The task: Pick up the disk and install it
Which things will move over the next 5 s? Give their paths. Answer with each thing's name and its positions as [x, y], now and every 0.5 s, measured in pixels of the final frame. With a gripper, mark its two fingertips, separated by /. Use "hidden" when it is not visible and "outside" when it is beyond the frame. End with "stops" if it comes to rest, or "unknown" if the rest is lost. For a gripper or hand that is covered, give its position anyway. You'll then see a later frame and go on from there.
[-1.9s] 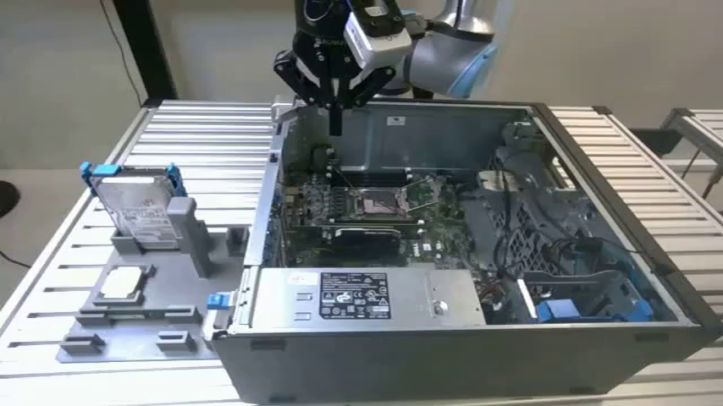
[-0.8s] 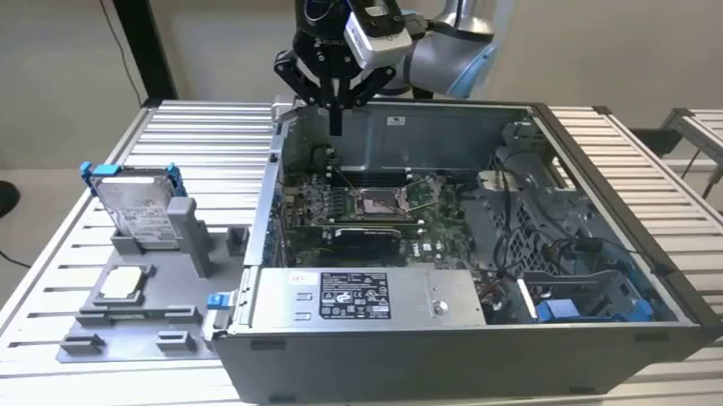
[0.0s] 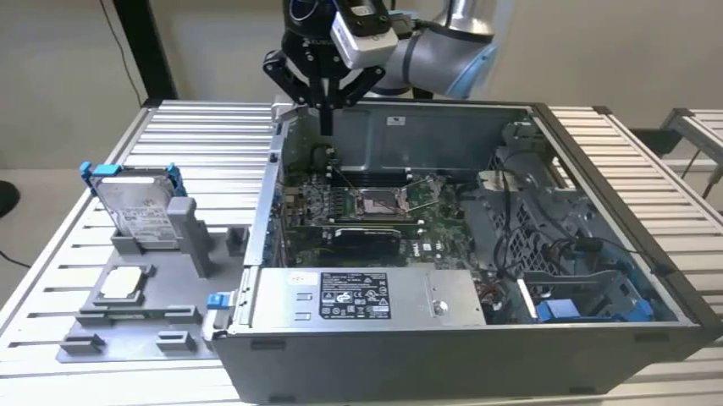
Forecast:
gripper: [328, 130]/[328, 130] [315, 130]/[315, 130] [301, 129]/[301, 129] [286, 127]/[286, 127] [268, 125]/[268, 125] [249, 127]/[249, 127] [230, 128]/[230, 128] [211, 129]/[211, 129] [192, 130]/[192, 130] [173, 131]/[173, 131] [154, 132]/[154, 132]

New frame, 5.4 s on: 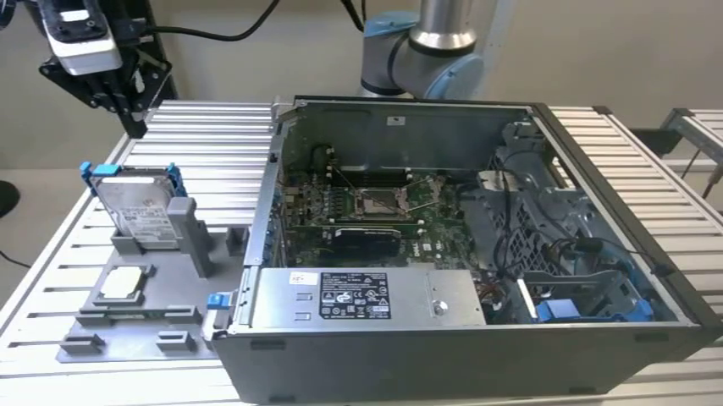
gripper: [138, 133]/[138, 133] [119, 134]/[119, 134] [101, 136]/[101, 136] [95, 139]/[95, 139] [87, 141]/[87, 141] stops

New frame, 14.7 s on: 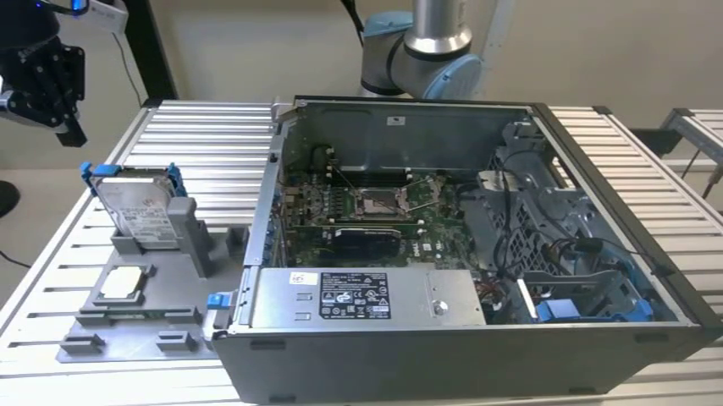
gripper: [74, 142]/[74, 142] [74, 142]/[74, 142] [74, 142]/[74, 142] [73, 142]/[73, 142] [74, 143]/[74, 143] [83, 146]/[83, 146] [86, 151]/[86, 151] [86, 151]/[86, 151] [86, 151]/[86, 151] [89, 143]/[79, 155] [98, 123]/[63, 167]

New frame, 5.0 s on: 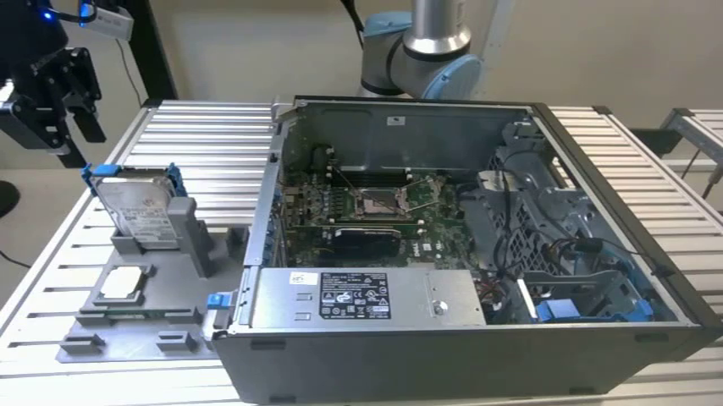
gripper: [98, 123]/[63, 167] [102, 129]/[69, 174] [107, 134]/[76, 179] [113, 137]/[84, 180] [117, 140]/[91, 183] [117, 143]/[96, 186] [116, 147]/[99, 190] [118, 148]/[101, 191] [119, 145]/[104, 189] [118, 144]/[101, 189] [118, 146]/[97, 191]

